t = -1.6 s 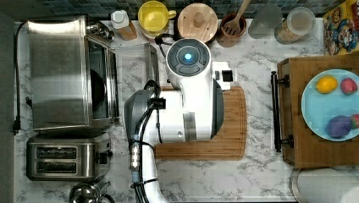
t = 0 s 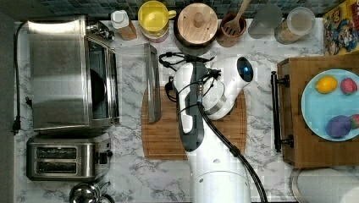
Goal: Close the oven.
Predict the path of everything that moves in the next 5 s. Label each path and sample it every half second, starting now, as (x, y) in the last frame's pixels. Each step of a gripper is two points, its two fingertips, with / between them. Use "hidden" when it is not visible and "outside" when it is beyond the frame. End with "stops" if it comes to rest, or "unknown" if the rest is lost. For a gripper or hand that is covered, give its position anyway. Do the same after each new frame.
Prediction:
glass oven door with metal handle: (137, 84) (137, 84) (137, 84) (137, 84) (137, 84) (137, 84) (135, 83) (132, 83) (121, 83) (104, 83) (100, 83)
black robot gripper: (167, 86)/(168, 91) (158, 82)/(159, 88) (155, 80)/(155, 86) (155, 79)/(155, 85) (153, 80)/(153, 86) (150, 83)/(151, 88) (146, 83)/(147, 89) (142, 83)/(143, 89) (131, 80)/(132, 86) (104, 81)/(105, 87) (95, 85)/(96, 90)

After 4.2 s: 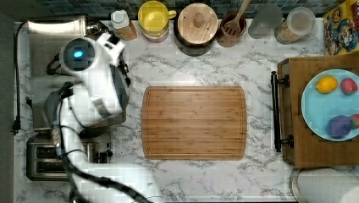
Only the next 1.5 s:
glass oven door with metal handle: (115, 83) (100, 83) stops
black robot gripper: (126, 79)/(127, 85) (97, 83)/(97, 88) (95, 86)/(96, 92) (93, 89)/(94, 94)

